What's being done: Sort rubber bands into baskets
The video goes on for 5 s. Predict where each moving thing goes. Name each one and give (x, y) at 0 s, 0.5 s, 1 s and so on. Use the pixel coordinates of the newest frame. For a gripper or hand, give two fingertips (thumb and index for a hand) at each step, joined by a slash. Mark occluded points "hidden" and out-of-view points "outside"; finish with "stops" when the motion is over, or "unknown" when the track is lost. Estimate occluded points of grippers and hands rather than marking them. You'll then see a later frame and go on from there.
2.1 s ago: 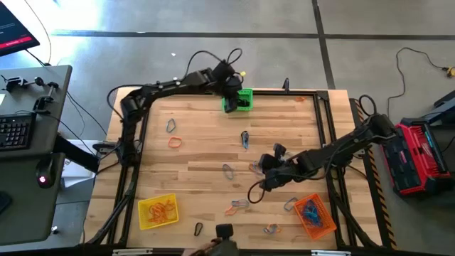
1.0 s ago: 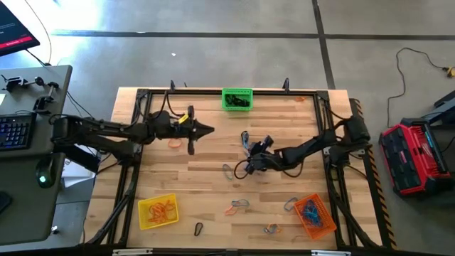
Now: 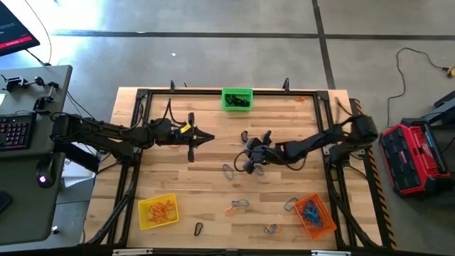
blue rubber band: (249, 146) hidden hidden hidden hidden (311, 212) (311, 212) (311, 212) (311, 212) (311, 212) hidden
robot's right gripper: (243, 151)/(244, 151) (265, 172)/(265, 172) (298, 205)/(298, 205) (313, 215)/(313, 215) (312, 221)/(315, 216) (299, 192)/(303, 187) (280, 139)/(280, 139) (292, 112)/(293, 112) (292, 100)/(299, 100) (296, 99)/(304, 100) (295, 91)/(304, 90)

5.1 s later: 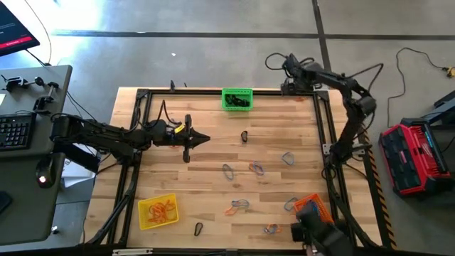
hand on the right: (309, 247)/(320, 248) (312, 243)/(326, 239) (313, 242)/(328, 238) (316, 245)/(331, 241) (315, 245)/(330, 241) (313, 244)/(329, 241) (316, 246)/(332, 242) (319, 248)/(334, 244) (315, 246)/(331, 242) (320, 250)/(335, 245) (323, 252)/(336, 248)
robot's right gripper: (296, 92)/(304, 91) (296, 97)/(304, 96) (299, 98)/(303, 97) (303, 103)/(303, 103) (302, 100)/(303, 100) (299, 99)/(305, 97) (301, 101)/(301, 100) (304, 102)/(304, 102) (299, 100)/(305, 98) (301, 106)/(304, 106) (303, 100)/(303, 100)

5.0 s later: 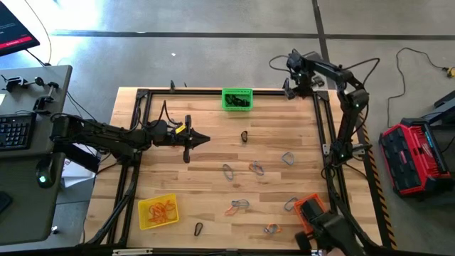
orange rubber band: (300, 97) hidden hidden (230, 113) (229, 116) (228, 119) (223, 123) (215, 133) (191, 166) (163, 201) (162, 204)
robot's left gripper: (210, 139)/(210, 139) (210, 139)/(210, 140) (211, 137)/(211, 138) (214, 126)/(217, 132) (226, 121)/(229, 128) (226, 120)/(229, 126) (228, 124)/(228, 124) (222, 134)/(222, 134) (197, 169)/(197, 169) (169, 206)/(169, 206) (166, 215)/(166, 215)
robot's right gripper: (303, 100)/(303, 100) (287, 90)/(287, 90) (248, 101)/(248, 101) (232, 113)/(232, 113) (231, 117)/(231, 117) (230, 120)/(230, 120) (231, 123)/(232, 121) (236, 130)/(241, 122) (243, 136)/(243, 136) (243, 138)/(243, 138) (243, 141)/(243, 141)

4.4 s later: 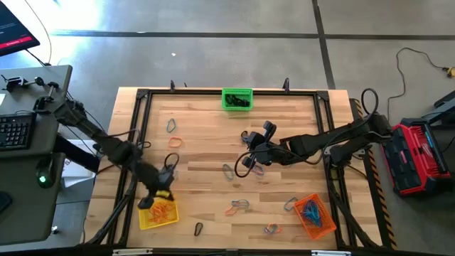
orange rubber band: (164, 200) (163, 203) (161, 207) (160, 210) stops
robot's left gripper: (174, 200)/(174, 200) (165, 215)/(165, 215) (164, 212)/(164, 212) (160, 208)/(159, 213) (179, 206)/(177, 212) (197, 213)/(193, 218) (202, 216)/(199, 222) (201, 221)/(199, 226) (198, 224)/(198, 225) (201, 224)/(198, 230) (202, 224)/(200, 230)

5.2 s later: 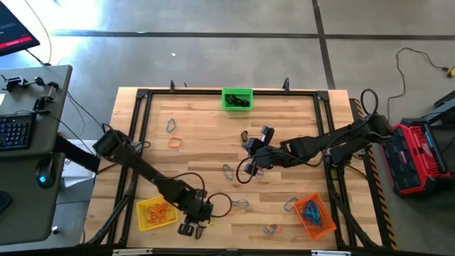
robot's left gripper: (201, 219)/(200, 222) (208, 193)/(208, 193) (202, 209)/(201, 211) (204, 222)/(202, 228) (202, 221)/(201, 224) (217, 180)/(217, 180) (225, 121)/(225, 121) (230, 94)/(230, 94) (231, 89)/(231, 89) (230, 87)/(231, 91) (239, 90)/(239, 91)
robot's right gripper: (243, 146)/(243, 146) (247, 150)/(247, 150) (251, 152)/(251, 152) (250, 152)/(250, 152) (250, 152)/(250, 152) (251, 151)/(251, 151) (249, 148)/(249, 148) (248, 141)/(248, 141) (249, 139)/(249, 139) (247, 139)/(247, 139) (251, 138)/(251, 138)

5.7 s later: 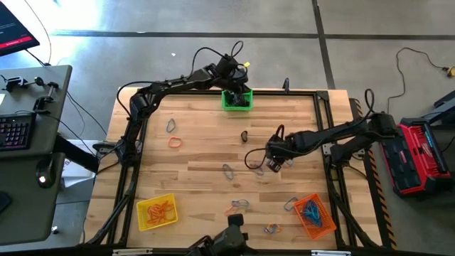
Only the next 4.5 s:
blue rubber band: (288, 159) hidden hidden hidden hidden hidden hidden hidden (309, 218) (309, 218)
robot's left gripper: (250, 91)/(250, 91) (250, 98)/(250, 98) (249, 112)/(249, 112) (254, 124)/(254, 124) (262, 137)/(262, 137) (262, 152)/(262, 152) (237, 156)/(237, 156) (220, 162)/(220, 162) (219, 166)/(219, 166) (212, 166)/(212, 166)
robot's right gripper: (275, 156)/(278, 152) (283, 162)/(285, 160) (281, 170)/(281, 170) (294, 194)/(294, 194) (309, 212)/(309, 212) (308, 215)/(308, 215) (308, 218)/(308, 218) (308, 220)/(313, 214) (280, 193)/(283, 186) (251, 166)/(253, 160)

